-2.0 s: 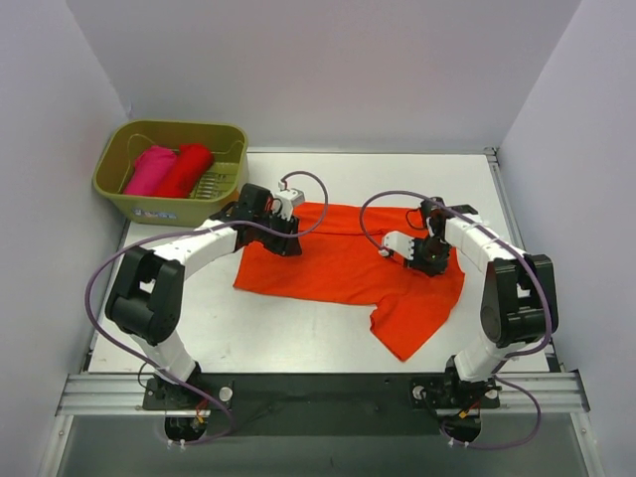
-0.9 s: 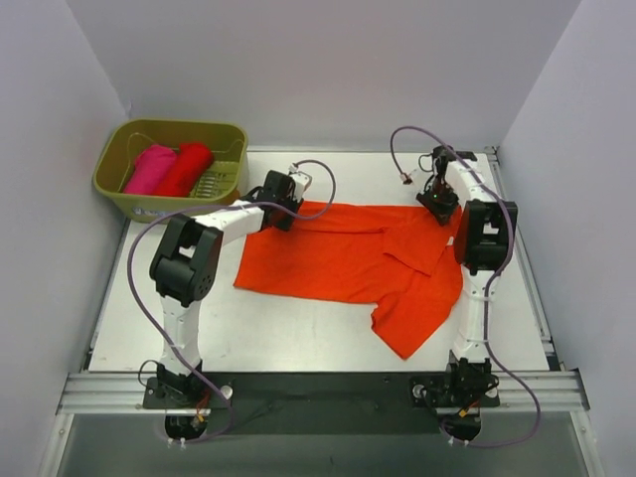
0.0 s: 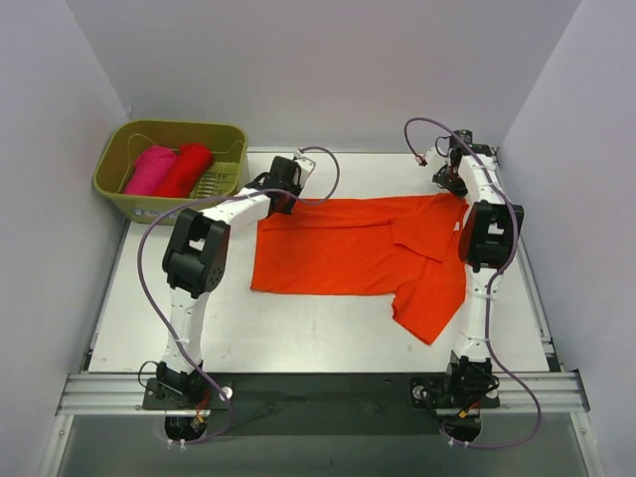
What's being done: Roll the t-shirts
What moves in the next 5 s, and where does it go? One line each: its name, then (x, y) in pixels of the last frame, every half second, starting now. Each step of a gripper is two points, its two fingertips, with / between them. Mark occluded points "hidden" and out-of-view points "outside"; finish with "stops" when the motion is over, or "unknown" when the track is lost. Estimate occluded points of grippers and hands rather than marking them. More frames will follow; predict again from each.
robot's left gripper: (282, 202)/(287, 205) (275, 208)/(280, 211) (272, 208)/(278, 212) (294, 174)/(313, 191) (249, 242)/(264, 262) (235, 238)/(251, 258) (235, 240)/(251, 259) (248, 280)/(250, 302) (256, 284)/(253, 304) (255, 284)/(253, 296) (252, 288)/(252, 288)
robot's right gripper: (458, 198)/(459, 197) (459, 203)/(460, 203) (471, 207)/(472, 206) (455, 233)/(471, 213) (431, 349)/(425, 329) (431, 354)/(423, 338) (427, 345)/(425, 341) (432, 331)/(432, 331) (439, 332)/(439, 332) (438, 327)/(438, 327) (444, 322)/(444, 322)

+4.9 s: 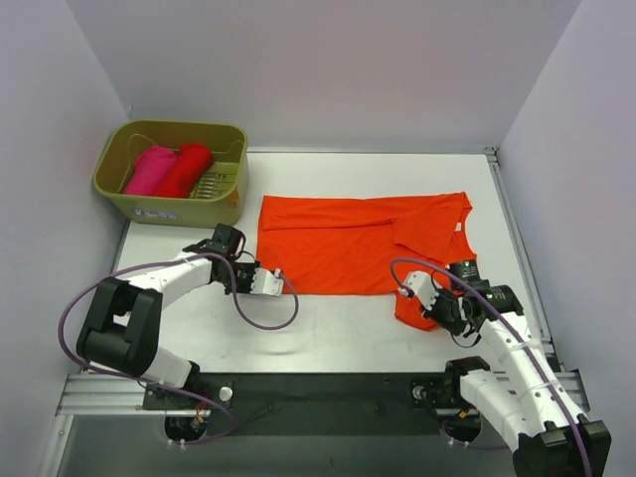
orange t-shirt: (370, 251) (369, 247) (370, 238) (369, 233) (368, 232) (367, 232) (367, 232) (367, 232) (366, 232) stops
robot's left gripper: (253, 287)/(253, 287) (252, 286)/(252, 286) (256, 258)/(256, 258) (256, 236)/(256, 236) (256, 225)/(256, 225) (252, 217)/(256, 225) (260, 229)/(264, 235) (263, 246)/(266, 250) (263, 244)/(265, 247) (256, 248)/(257, 252) (262, 240)/(266, 248)
robot's right gripper: (441, 325)/(441, 325) (457, 295)/(457, 295) (471, 239)/(471, 239) (469, 212)/(469, 212) (454, 206)/(454, 206) (453, 205)/(462, 199) (460, 253)/(470, 249) (456, 268)/(463, 263) (464, 271)/(466, 270) (475, 274)/(478, 272) (453, 228)/(458, 224)

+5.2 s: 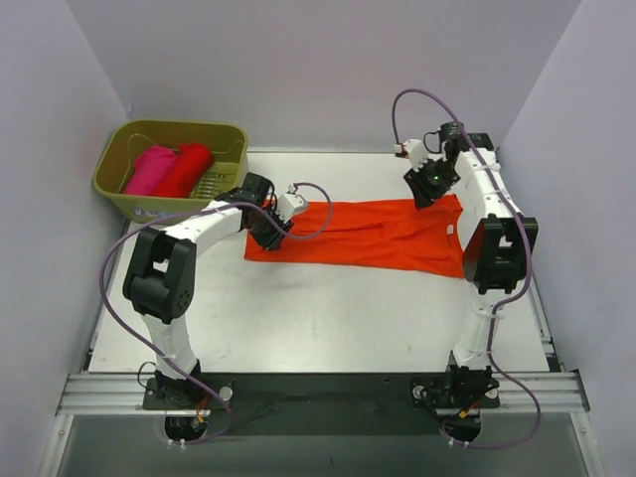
robot's right gripper: (418, 208)/(422, 203) (396, 217)/(398, 213) (401, 225)/(403, 221) (401, 235)/(403, 231) (401, 228)/(401, 228) (398, 226)/(398, 226) (396, 224)/(400, 216) (402, 228)/(406, 221) (405, 232)/(405, 232) (399, 222)/(399, 222) (394, 215)/(394, 215)

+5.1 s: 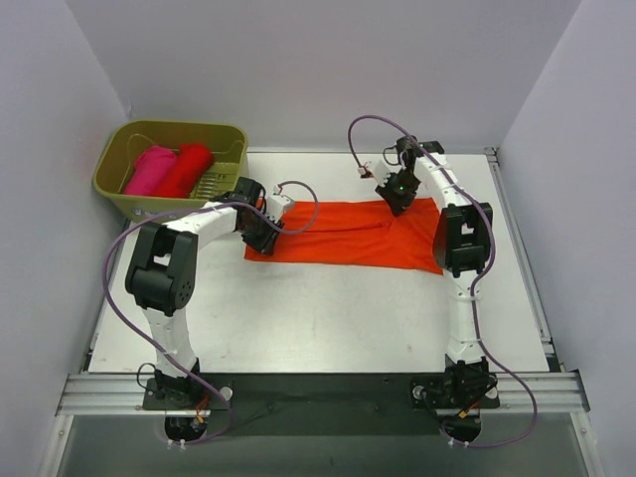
robot's left gripper: (266, 248)/(273, 254) (263, 241)/(271, 249) (261, 241)/(266, 251) (255, 248)/(260, 258) (255, 249)/(259, 259) (256, 249)/(260, 259) (255, 251)/(259, 260) (255, 251)/(259, 260) (255, 251)/(259, 260) (254, 254)/(258, 265) (252, 269)/(254, 281)
robot's right gripper: (395, 214)/(395, 214) (418, 206)/(432, 195) (437, 225)/(444, 221) (433, 230)/(433, 230) (433, 222)/(440, 218) (432, 219)/(438, 216) (435, 217)/(435, 217) (436, 206)/(436, 206) (422, 200)/(422, 200) (434, 193)/(445, 187) (425, 204)/(436, 198)

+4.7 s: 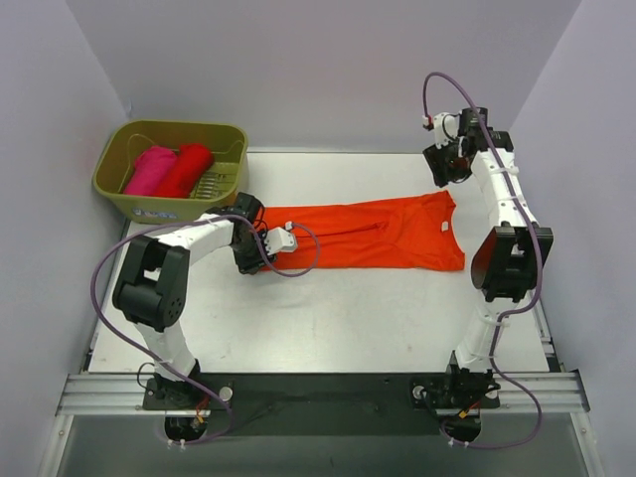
orange t-shirt: (361, 235) (362, 237) (351, 266) (345, 279) (342, 280) (340, 276) (339, 272) (341, 270) (345, 269) stops
robot's left gripper: (252, 261)/(255, 274) (254, 278)/(254, 280) (269, 331)/(268, 332) (287, 323)/(286, 332) (318, 343)/(317, 348) (355, 334)/(355, 344) (341, 317)/(341, 328) (338, 331)/(338, 340) (355, 325)/(355, 335) (300, 223)/(312, 229) (280, 324)/(305, 327)
robot's right gripper: (436, 183)/(448, 177) (417, 217)/(427, 210) (417, 226)/(424, 218) (408, 235)/(413, 229) (394, 223)/(394, 221) (343, 200)/(344, 197) (392, 172)/(393, 170) (380, 210)/(380, 210) (372, 194)/(372, 194) (398, 193)/(417, 184) (385, 336)/(404, 343)

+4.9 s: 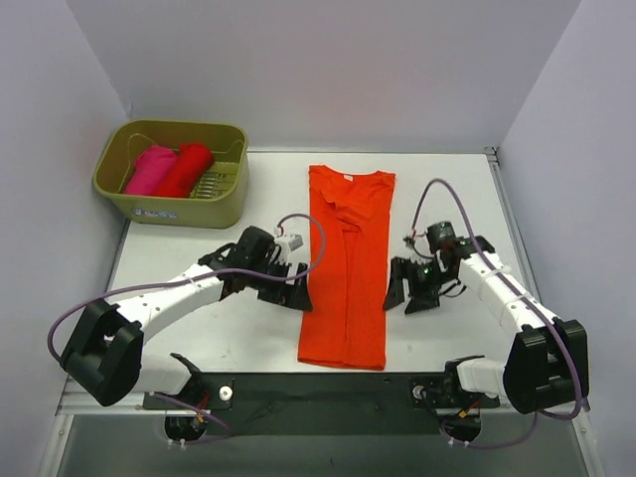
orange t-shirt: (347, 268) (347, 268) (347, 268) (348, 268) (348, 265) (348, 259) (348, 254) stops
robot's left gripper: (288, 303)/(312, 309) (285, 356)/(306, 353) (295, 359)/(309, 355) (299, 361)/(303, 360) (303, 355)/(303, 355) (306, 329)/(306, 329) (308, 316)/(308, 316) (298, 300)/(309, 299) (308, 303)/(314, 338) (319, 305)/(319, 338) (323, 312)/(319, 334)
robot's right gripper: (385, 310)/(403, 313) (381, 362)/(398, 371) (378, 363)/(388, 370) (382, 369)/(385, 370) (382, 359)/(382, 359) (386, 338)/(386, 338) (385, 319)/(385, 319) (387, 293)/(397, 301) (401, 287)/(414, 277) (417, 290)/(431, 281) (415, 298)/(427, 287)

